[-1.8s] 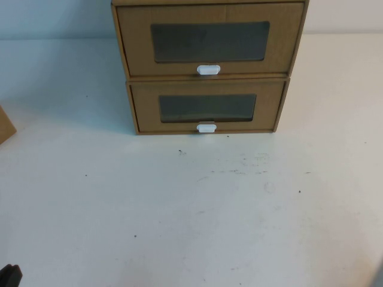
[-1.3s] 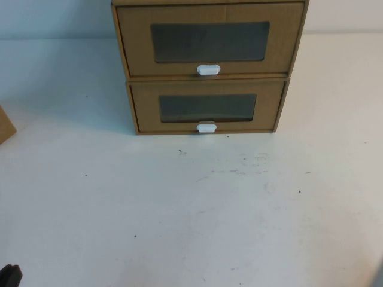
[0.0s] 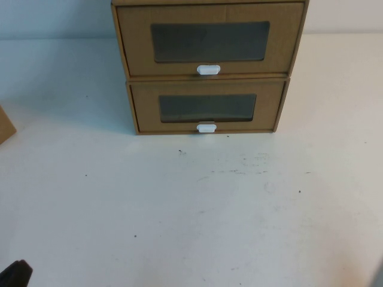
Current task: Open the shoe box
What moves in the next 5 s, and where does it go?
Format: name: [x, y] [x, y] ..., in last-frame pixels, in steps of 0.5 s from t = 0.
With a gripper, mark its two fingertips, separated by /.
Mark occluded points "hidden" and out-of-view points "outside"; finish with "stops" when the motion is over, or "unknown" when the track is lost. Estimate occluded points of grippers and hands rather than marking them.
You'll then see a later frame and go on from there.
right gripper: outside outside outside outside outside outside [381, 185]/[378, 193] [381, 185]/[377, 194] [366, 171]/[362, 181] outside outside

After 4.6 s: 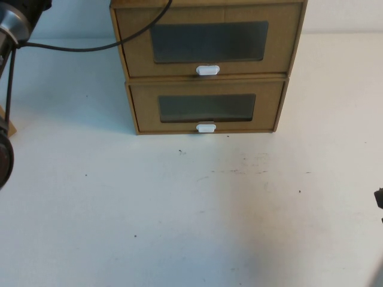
right gripper: outside outside [300, 139]/[297, 146] [294, 143]/[291, 151] [269, 130]/[267, 137] [247, 127]/[244, 133] [235, 95]/[233, 102] outside [265, 71]/[263, 81] [218, 69]/[220, 83] [206, 72]/[209, 86]

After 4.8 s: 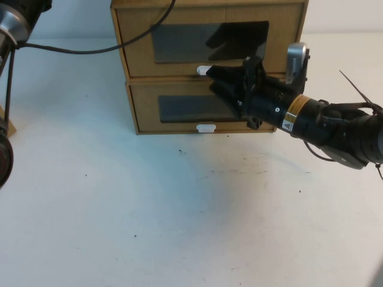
right gripper: [208, 72]/[211, 87] [203, 72]/[205, 85] [202, 68]/[205, 82] [203, 69]/[206, 80] [203, 70]/[206, 80] [201, 77]/[203, 85] [198, 92]/[198, 98] [204, 80]/[205, 90] [202, 71]/[204, 84] [204, 72]/[206, 83] [206, 73]/[207, 81]

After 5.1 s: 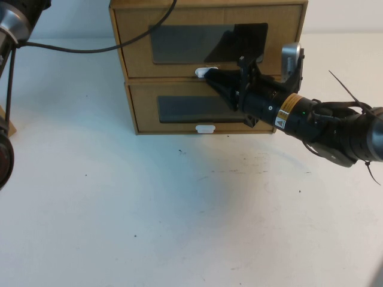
brown cardboard shoe box drawer: [208, 42] [209, 44] [209, 47] [208, 48] [209, 52] [214, 60] [218, 66] [218, 73] [218, 80] [219, 86] [219, 86]
right gripper: [206, 74]/[207, 80] [208, 78]/[208, 84] [209, 84]/[209, 91] [207, 87]/[207, 94] [208, 95]/[208, 102] [214, 111]/[214, 118] [219, 125]/[218, 132] [219, 139]/[219, 148] [220, 154]/[220, 163] [216, 174]/[215, 184] [206, 207]/[204, 218]

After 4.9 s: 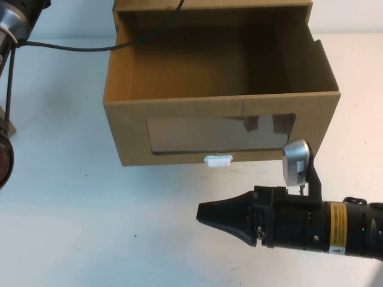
right gripper: [199, 207]/[198, 218] [232, 206]/[230, 216] [230, 191]/[232, 206] [211, 172]/[213, 186] [203, 194]/[203, 206] [202, 197]/[202, 208] [205, 186]/[208, 198] [207, 175]/[214, 189] [212, 166]/[221, 181] [214, 160]/[223, 174] [215, 161]/[215, 170]

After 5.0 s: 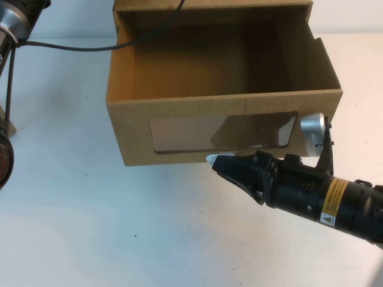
right gripper: [215, 161]/[215, 170] [221, 172]/[220, 180] [217, 194]/[214, 203] [208, 210]/[205, 221] [226, 217]/[223, 228] [241, 207]/[237, 219] outside outside outside outside outside

